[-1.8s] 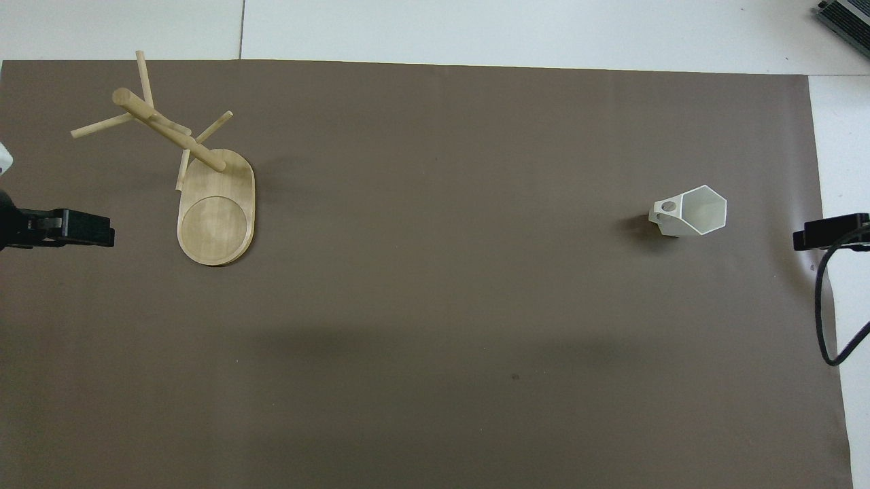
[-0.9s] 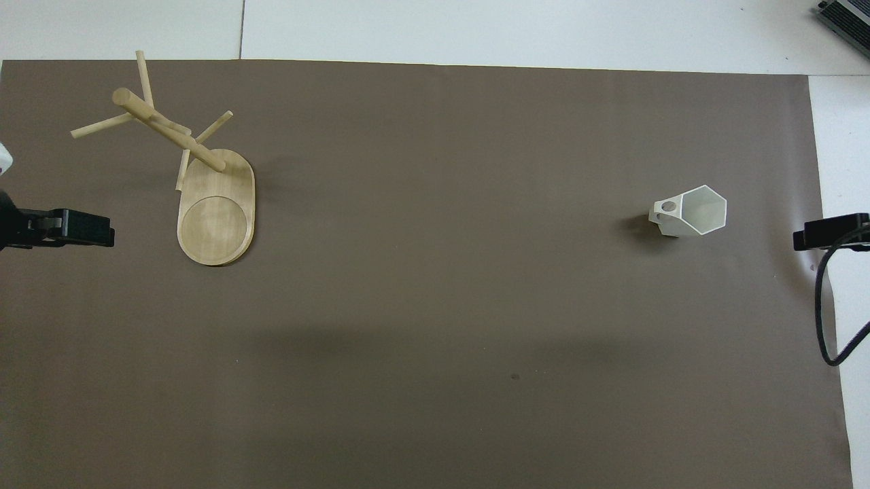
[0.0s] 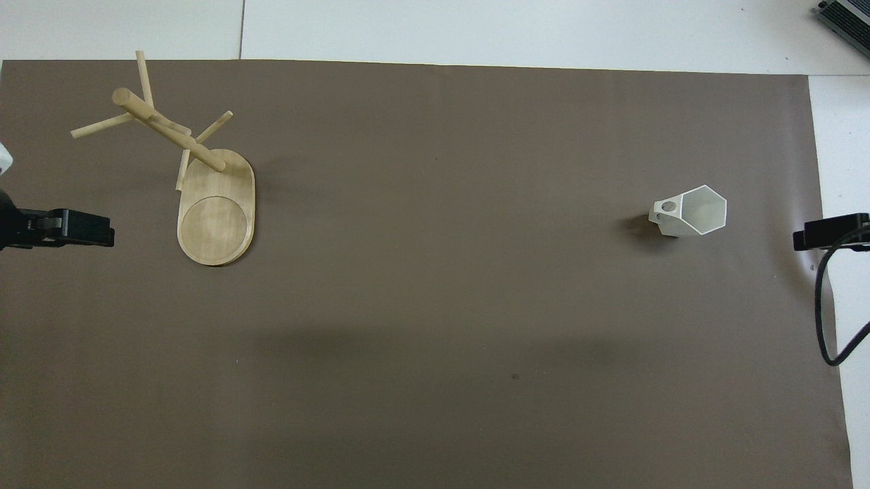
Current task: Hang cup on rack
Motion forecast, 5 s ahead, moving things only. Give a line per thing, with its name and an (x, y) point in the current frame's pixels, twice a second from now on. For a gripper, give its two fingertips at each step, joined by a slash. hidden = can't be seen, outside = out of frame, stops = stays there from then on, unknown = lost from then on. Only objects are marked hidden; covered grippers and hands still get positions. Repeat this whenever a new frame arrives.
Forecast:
robot's right gripper: outside/(799, 241) outside/(797, 242) (847, 235)/(776, 233) (816, 228)/(751, 226) (790, 216)/(730, 214) (772, 207)/(716, 205) (761, 209)/(709, 207) (759, 209)/(708, 206) (755, 213)/(705, 209) (753, 216)/(703, 211) (739, 215)/(710, 212)

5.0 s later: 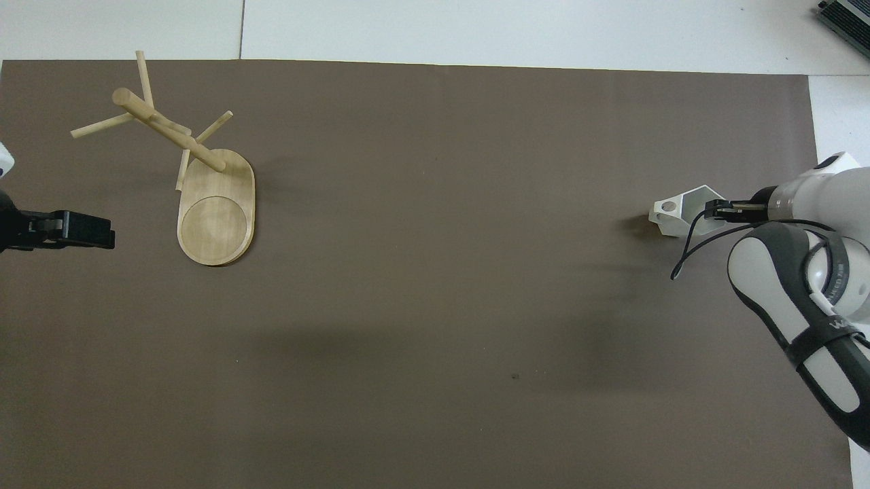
white faceted cup: (689, 212) (692, 213) (695, 213) (696, 212) (704, 207) (712, 199) (724, 193) (735, 195) (746, 207) (720, 219) (666, 225)
robot's left gripper: (105, 238)/(28, 241) (105, 238)/(28, 241) (106, 238)/(29, 241) (111, 240)/(35, 253) (125, 257)/(49, 282) (163, 265)/(101, 315) (179, 260)/(135, 328) (187, 244)/(162, 322) (202, 219)/(197, 300) (208, 210)/(209, 291) (224, 206)/(229, 284)
robot's right gripper: (741, 216)/(709, 212) (729, 215)/(718, 214) (724, 214)/(722, 214) (724, 215)/(722, 215) (734, 208)/(732, 207) (746, 201)/(744, 201) (758, 193)/(756, 193) (774, 194)/(772, 194) (786, 207)/(783, 207) (763, 220)/(760, 220) (705, 221)/(703, 221)

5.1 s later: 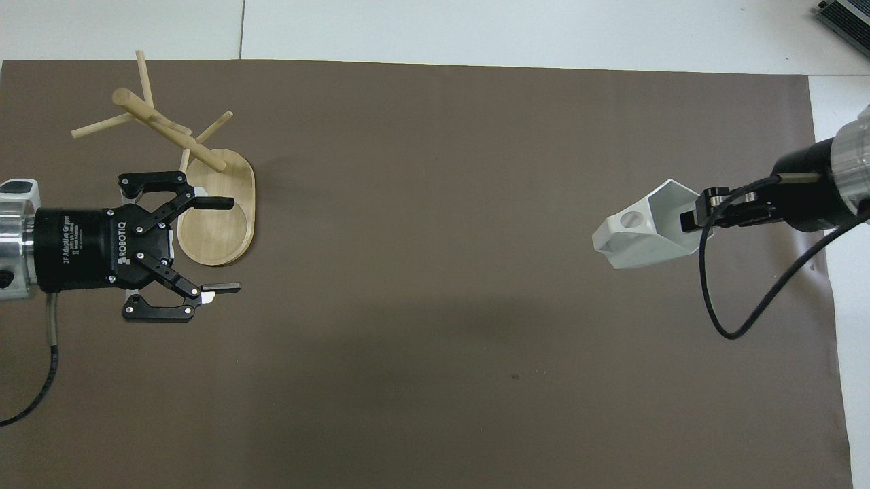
white faceted cup: (654, 225) (558, 232) (475, 226) (392, 233) (359, 240) (351, 243) stops
robot's left gripper: (230, 204)/(236, 281) (275, 190)/(288, 264) (307, 194)/(317, 264) (336, 198)/(346, 269) (331, 204)/(336, 276) (310, 224)/(306, 298) (306, 230)/(299, 305) (310, 223)/(306, 300) (327, 217)/(327, 292) (338, 218)/(339, 293) (341, 230)/(341, 287)
robot's right gripper: (687, 223)/(685, 223) (594, 233)/(592, 232) (516, 236)/(513, 235) (436, 239)/(433, 238) (408, 250)/(406, 249) (400, 255)/(397, 254) stops

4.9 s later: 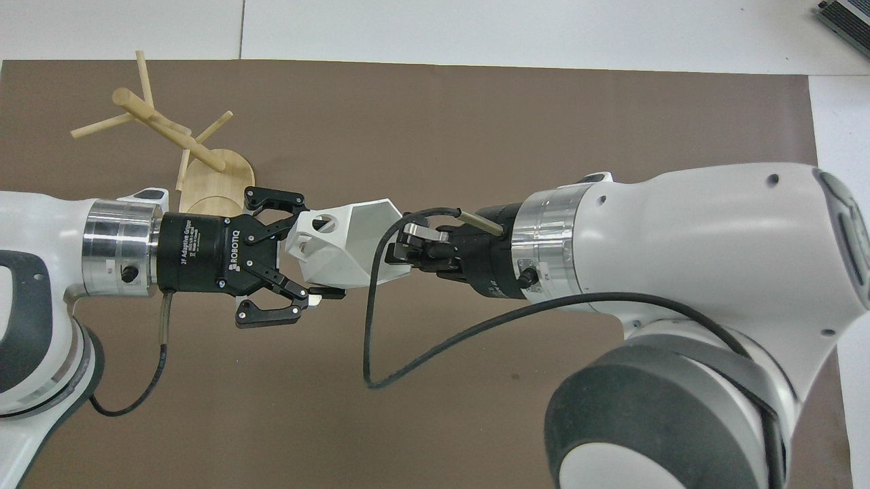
white faceted cup: (348, 244) (344, 244) (344, 250) (333, 261) (295, 235) (266, 193) (245, 180) (232, 166) (223, 152) (218, 144) (213, 141)
robot's left gripper: (341, 229)/(341, 287) (338, 229)/(339, 286) (339, 237)/(338, 293) (318, 256)/(320, 306) (272, 236)/(284, 277) (244, 202)/(268, 234) (226, 195)/(255, 220) (214, 182)/(245, 203) (205, 169)/(238, 185) (203, 166)/(237, 179) (199, 164)/(234, 175)
robot's right gripper: (399, 255)/(396, 254) (402, 256)/(392, 251) (431, 264)/(375, 238) (435, 265)/(374, 237) (445, 255)/(384, 233) (495, 222)/(437, 204) (554, 195)/(499, 174) (624, 174)/(566, 158) (702, 161)/(642, 162) (774, 163)/(716, 170) (830, 181)/(764, 192)

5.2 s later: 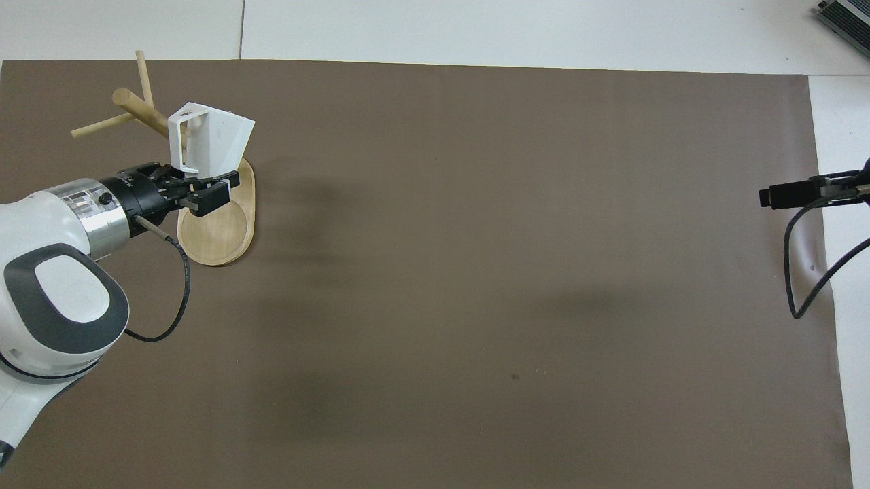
white faceted cup: (211, 140) (201, 137) (197, 135) stops
robot's left gripper: (199, 164)/(233, 174) (192, 163)/(227, 169) (189, 162)/(224, 166) (164, 161)/(210, 166) (131, 175)/(179, 193) (85, 172)/(135, 209) (88, 168)/(114, 230) (105, 180)/(95, 248) (120, 224)/(71, 271) (110, 262)/(44, 280) (128, 278)/(61, 276)
robot's right gripper: (831, 190)/(765, 198) (847, 211)/(778, 213) (849, 222)/(779, 217) stops

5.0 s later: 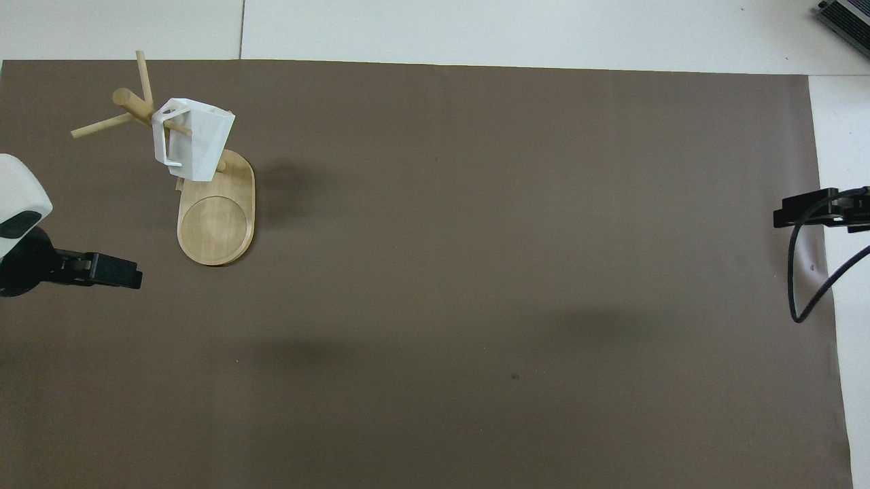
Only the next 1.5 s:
robot's left gripper: (132, 279)/(65, 276) (166, 288)/(95, 287) (130, 284)/(56, 285) (86, 251)/(5, 249)

